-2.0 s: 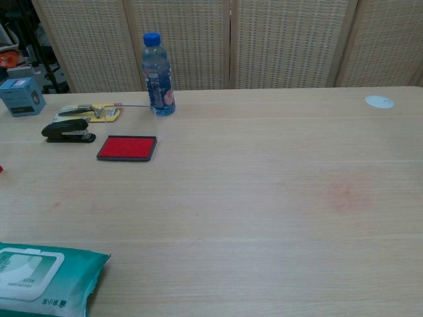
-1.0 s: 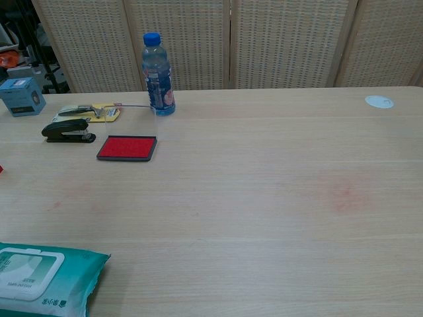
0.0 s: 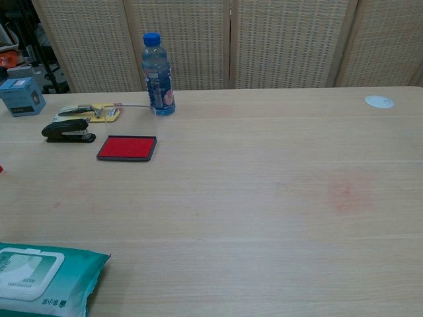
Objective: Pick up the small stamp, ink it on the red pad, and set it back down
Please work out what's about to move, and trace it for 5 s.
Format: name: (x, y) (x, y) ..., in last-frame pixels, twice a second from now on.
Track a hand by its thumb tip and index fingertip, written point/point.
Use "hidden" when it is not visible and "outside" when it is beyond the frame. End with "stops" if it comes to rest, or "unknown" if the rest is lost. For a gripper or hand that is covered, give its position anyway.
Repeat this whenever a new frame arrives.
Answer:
small white stamp with red base: (0, 168) (0, 168) (0, 165) (0, 151) (39, 125) (89, 114) (106, 128) (117, 132) (119, 140) stops
five-fingered robot hand: outside outside outside outside (27, 121)/(32, 111) (80, 108)/(85, 99) (99, 123)/(104, 114) (111, 127)/(115, 119) (113, 135)/(117, 127) (114, 136)/(118, 128) (112, 139)/(117, 129)

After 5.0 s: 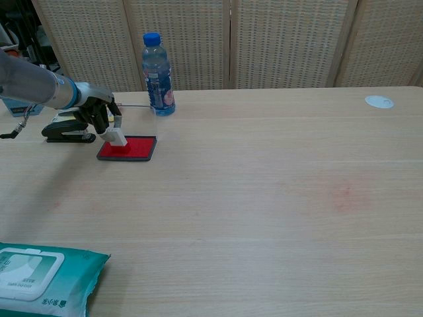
small white stamp with red base: (118, 140) (119, 140) (119, 140) (117, 137) (108, 125) (61, 122) (23, 146) (23, 163) (29, 165) stops
five-fingered robot hand: (112, 139)/(117, 129) (114, 139)/(119, 129) (114, 139)/(119, 129) (112, 135)/(117, 125) (102, 122)/(106, 112) (53, 117)/(59, 107) (15, 143)/(22, 132) (15, 160)/(22, 149) (19, 164)/(30, 153) (19, 158)/(35, 147) (4, 108)/(16, 101)

